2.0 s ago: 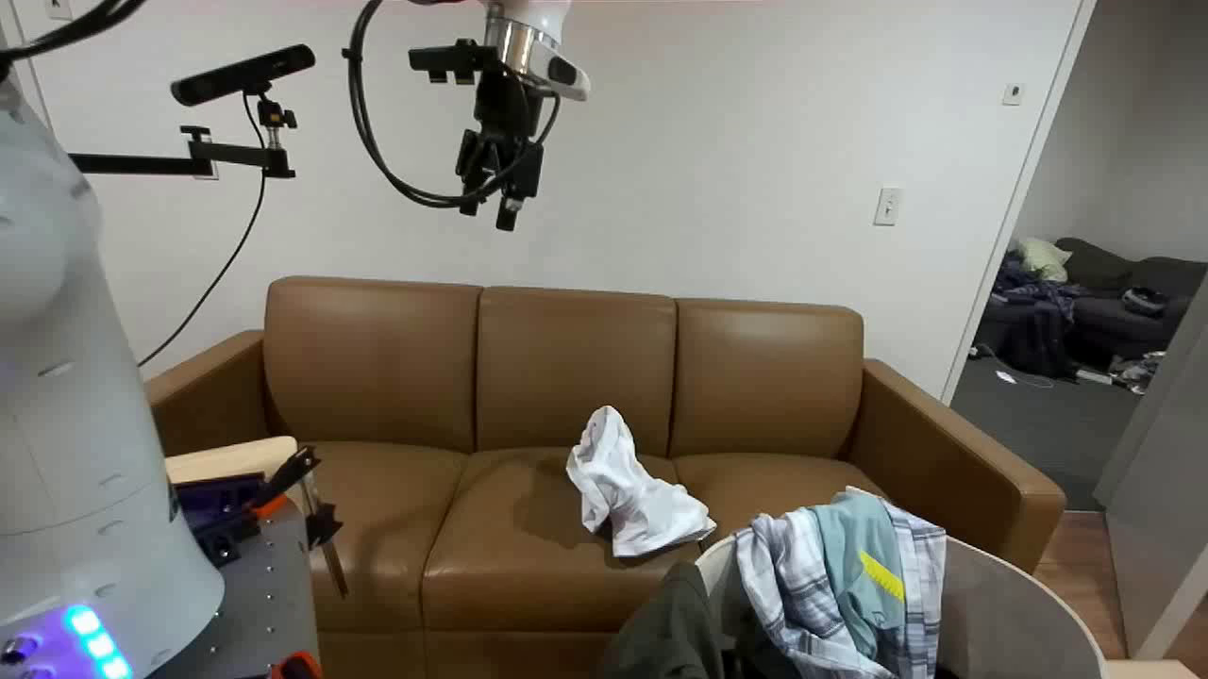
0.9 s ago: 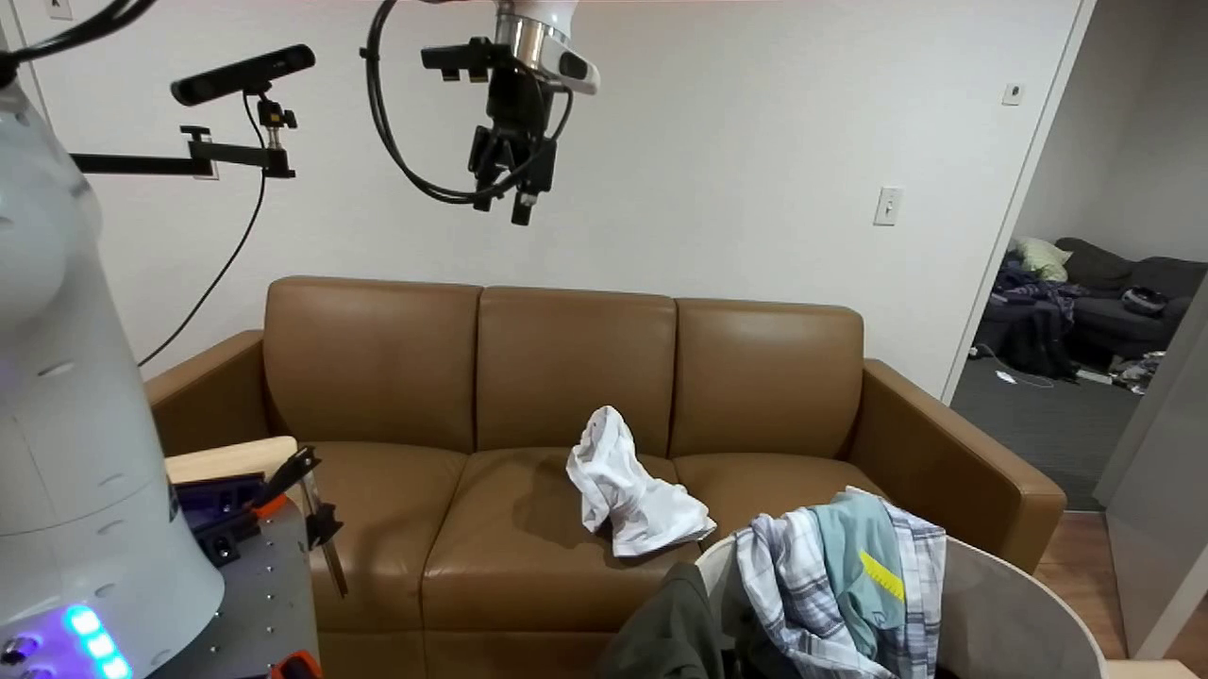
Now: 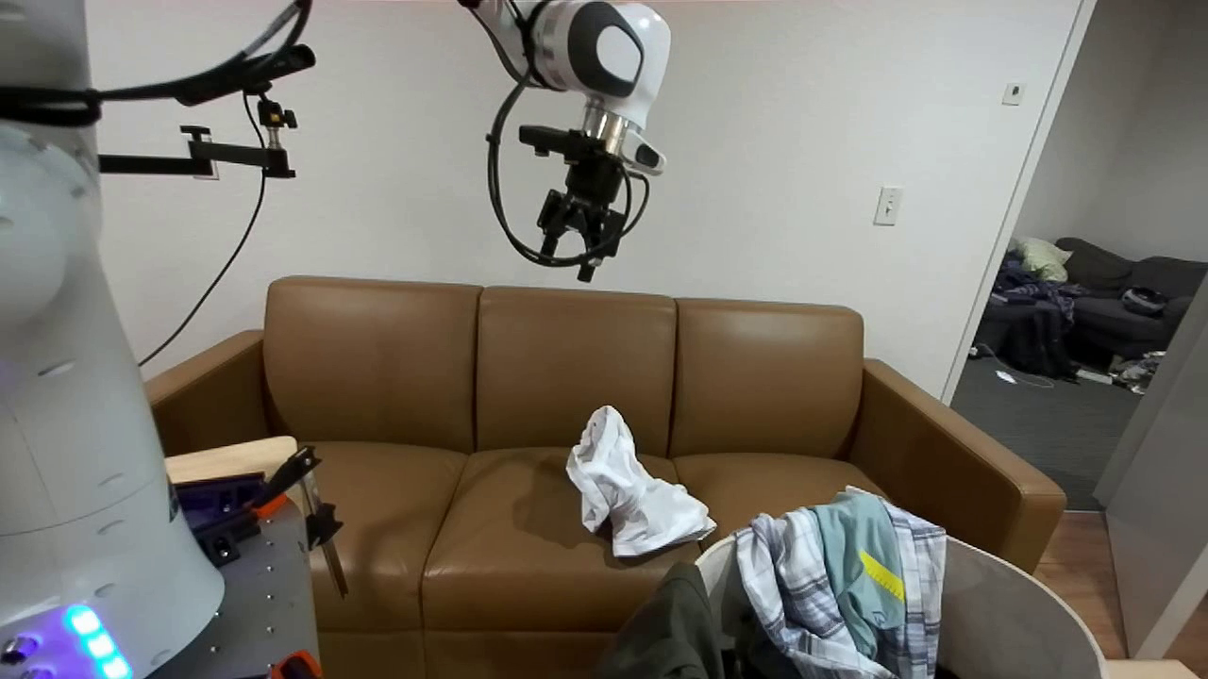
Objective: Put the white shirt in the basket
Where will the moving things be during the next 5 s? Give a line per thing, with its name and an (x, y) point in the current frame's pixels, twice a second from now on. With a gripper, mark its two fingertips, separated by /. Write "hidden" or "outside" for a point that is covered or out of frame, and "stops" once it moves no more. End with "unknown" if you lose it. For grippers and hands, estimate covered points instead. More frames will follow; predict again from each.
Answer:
gripper: (583, 281)/(547, 263) (594, 301)/(559, 282) (601, 303)/(566, 285) (627, 357)/(591, 341) (627, 369)/(591, 353) (633, 391)/(592, 388) (632, 395)/(592, 393) (628, 416)/(588, 415) (626, 444)/(585, 443) (634, 456)/(594, 461) (628, 482)/(588, 487)

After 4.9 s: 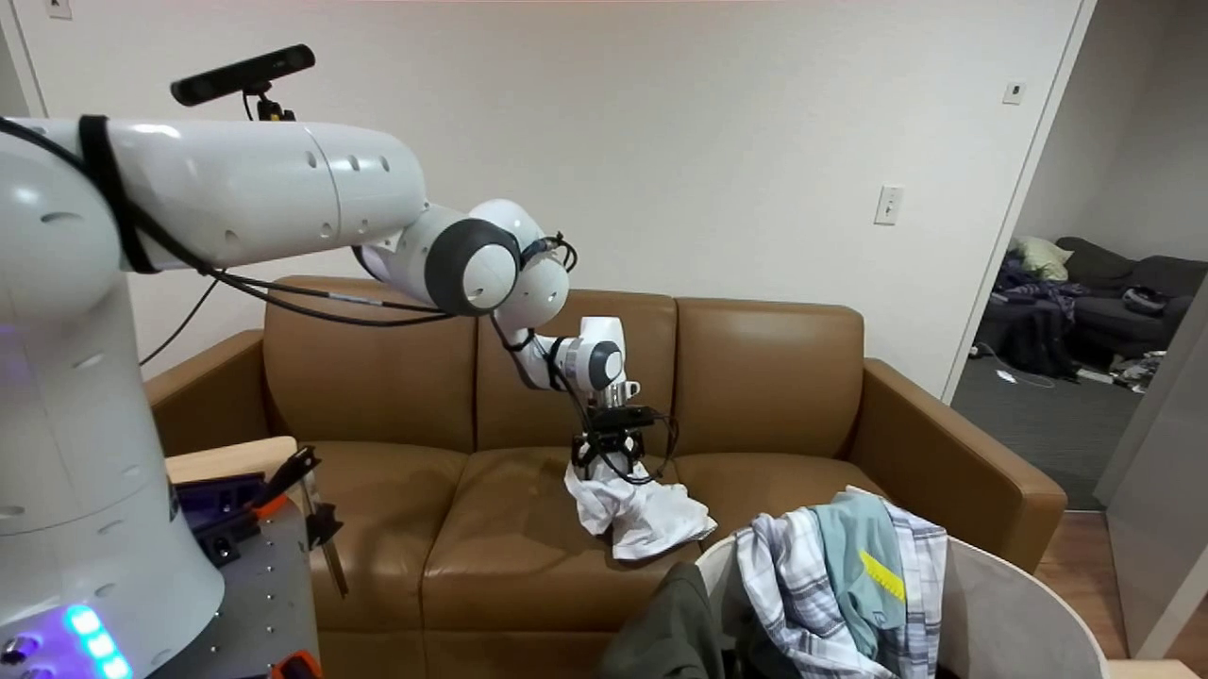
white shirt: (634, 502) (632, 505) (632, 505) (630, 500) (629, 501) (630, 510) (628, 511) (627, 507) (629, 502) (639, 491) (657, 476)
gripper: (630, 477)/(590, 482) (625, 493)/(584, 496) (626, 489)/(585, 493) (629, 445)/(595, 461) (625, 434)/(594, 453) (627, 480)/(596, 495) (624, 493)/(604, 503) (602, 484)/(598, 486) (603, 475)/(601, 476) (638, 446)/(636, 447) (680, 395)/(678, 396)

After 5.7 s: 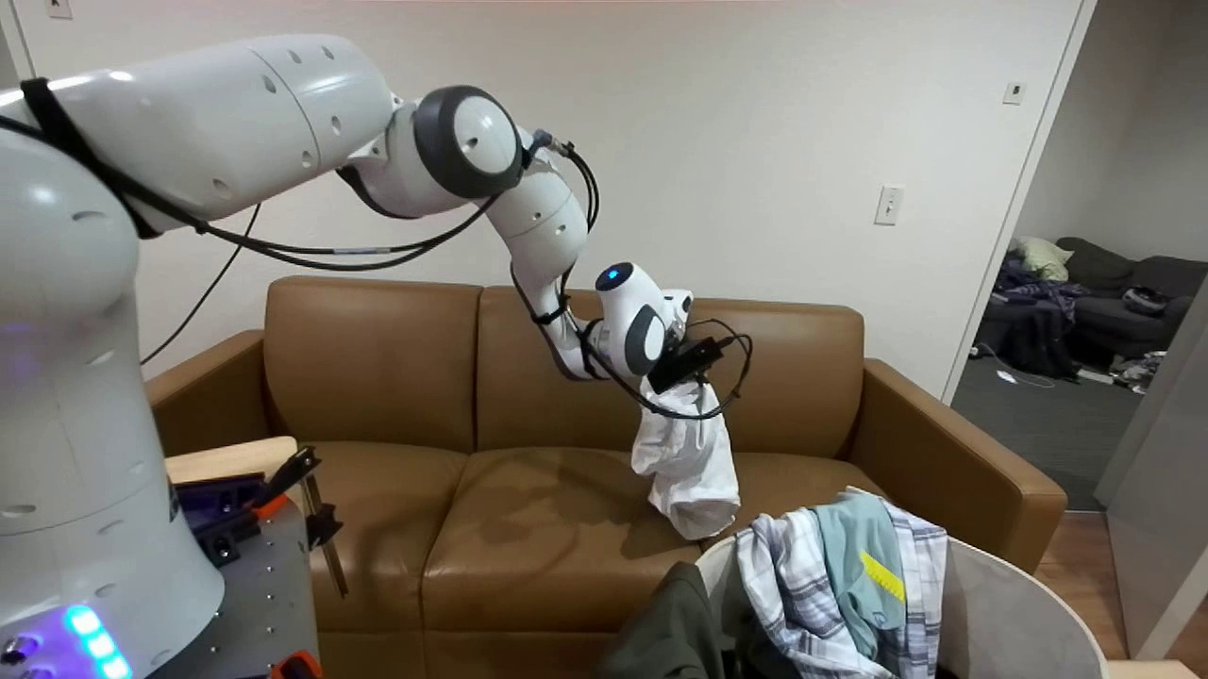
white shirt: (685, 455) (704, 442) (722, 430) (739, 427) (691, 467) (676, 479) (697, 440) (724, 418) (796, 439) (951, 501) (843, 555)
gripper: (705, 381)/(703, 382) (733, 358)/(730, 360) (737, 346)/(735, 348) (740, 331)/(738, 333) (715, 384)/(712, 385) (696, 394)/(693, 395) (709, 325)/(706, 325) (778, 302)/(773, 303) (829, 266)/(824, 267) (1000, 238)/(991, 239) (790, 393)/(785, 391)

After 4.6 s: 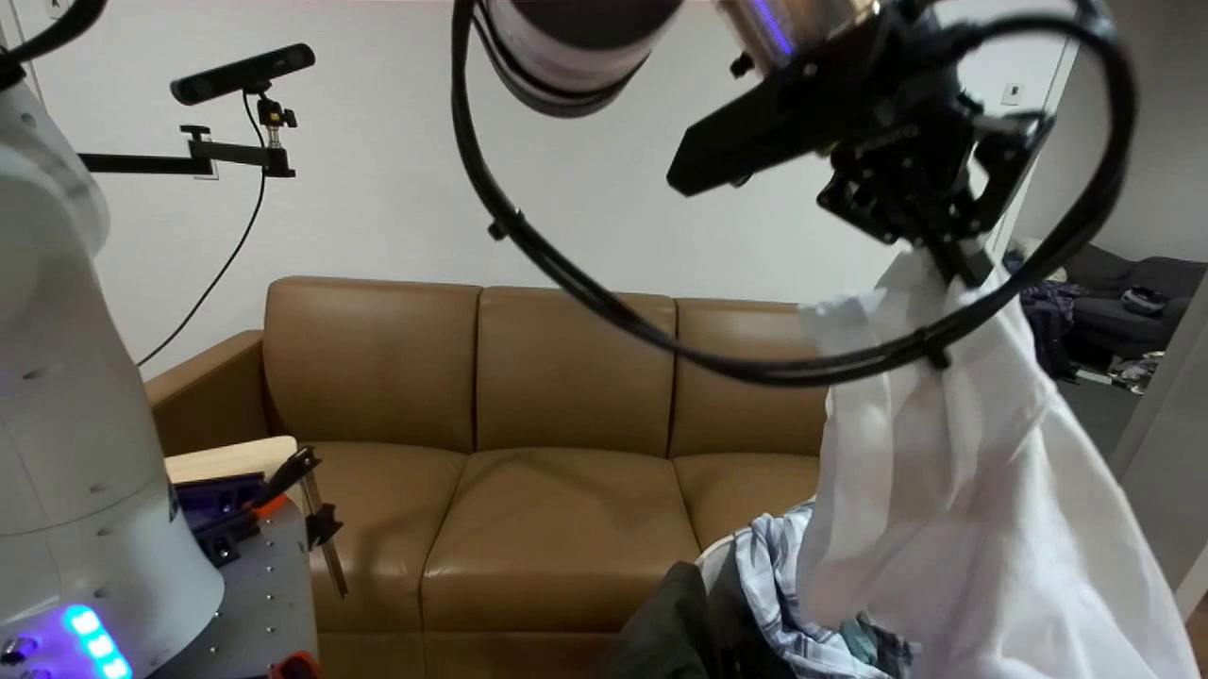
white shirt: (981, 513) (808, 566) (788, 575) (758, 585) (735, 587) (753, 594) (774, 620) (782, 648) (800, 662) stops
gripper: (975, 280)/(966, 281) (769, 407)/(764, 405) (761, 419)/(757, 417) (724, 463)/(720, 460) (691, 467)/(688, 462) (744, 492)/(742, 487) (811, 561)/(809, 555) (827, 662)/(826, 656) outside outside outside

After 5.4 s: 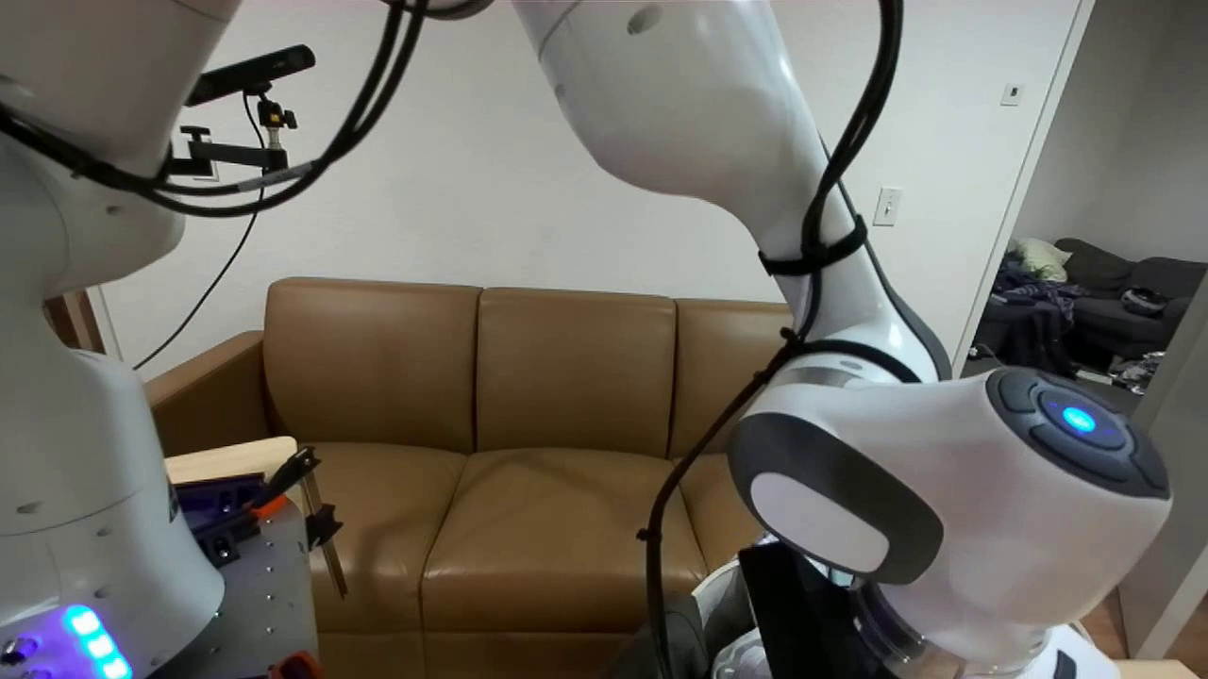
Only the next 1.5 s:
gripper: outside (935, 662)/(865, 542) (896, 615)/(828, 496) (898, 558)/(810, 464)

